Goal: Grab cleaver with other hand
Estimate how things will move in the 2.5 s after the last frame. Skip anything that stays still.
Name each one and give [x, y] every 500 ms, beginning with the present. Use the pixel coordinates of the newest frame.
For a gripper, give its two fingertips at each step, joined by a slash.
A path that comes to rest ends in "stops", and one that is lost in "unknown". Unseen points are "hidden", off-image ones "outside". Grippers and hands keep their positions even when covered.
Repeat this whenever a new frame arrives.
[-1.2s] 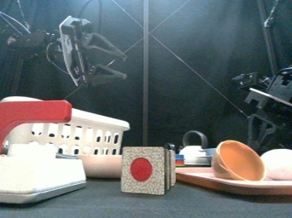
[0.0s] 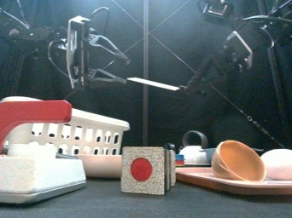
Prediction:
cleaver with white blade and black handle: [162, 86] [159, 77] [157, 71] [158, 72] [158, 74] [158, 76]
left gripper: [130, 61]/[126, 82] [134, 62]/[130, 83] [137, 55]/[131, 78] [137, 52]/[128, 67] [138, 66]/[133, 69] [137, 66]/[133, 68]
right gripper: [186, 88]/[188, 93] [183, 80]/[185, 85] [182, 75]/[185, 80] [182, 75]/[185, 80] [183, 79]/[187, 84] [183, 84]/[188, 89]

